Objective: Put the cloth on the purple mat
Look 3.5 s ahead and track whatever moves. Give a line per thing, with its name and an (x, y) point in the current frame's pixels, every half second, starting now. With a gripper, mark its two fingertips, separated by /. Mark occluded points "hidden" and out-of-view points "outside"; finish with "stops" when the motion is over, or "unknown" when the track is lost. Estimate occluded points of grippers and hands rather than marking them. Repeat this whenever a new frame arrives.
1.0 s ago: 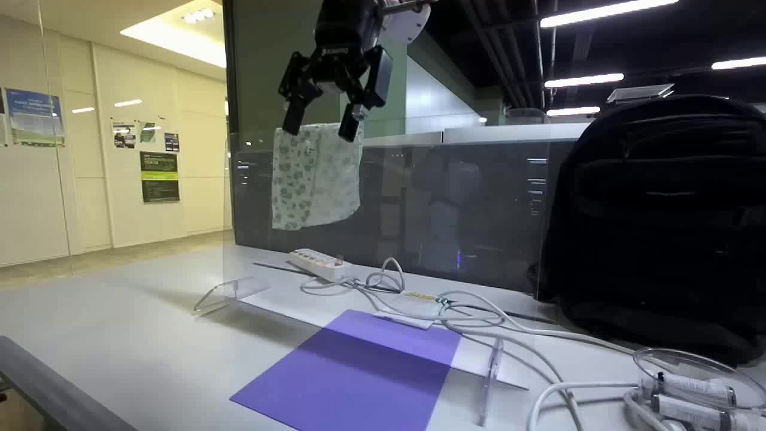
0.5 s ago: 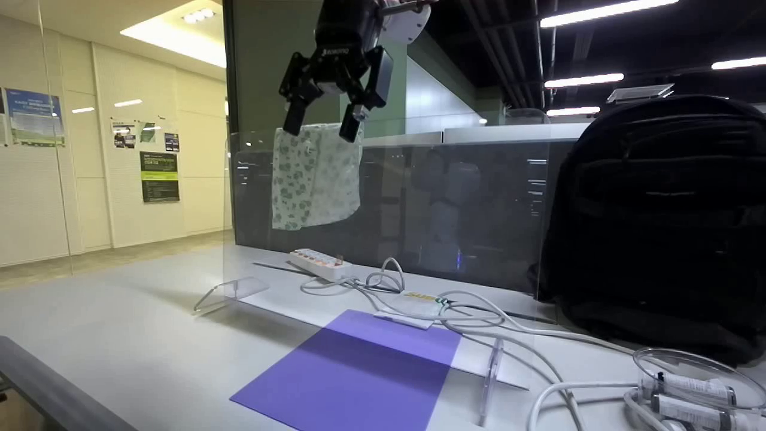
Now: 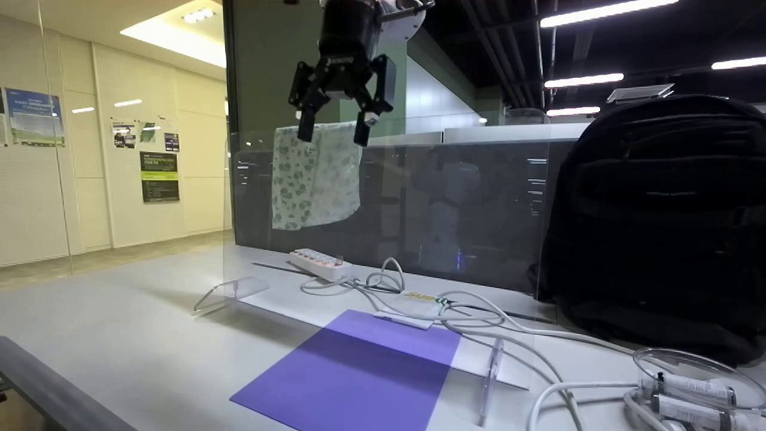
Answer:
white cloth with green pattern: (316, 175) (316, 175) (316, 175) (316, 175) (316, 175) (317, 177) (313, 189) (306, 300)
black robot gripper: (304, 139)/(360, 144) (309, 144)/(361, 144) (315, 149)/(362, 145) (326, 154)/(358, 149) (349, 152)/(359, 150) (356, 156)/(361, 153) (335, 179)/(342, 178) (319, 206)/(326, 204)

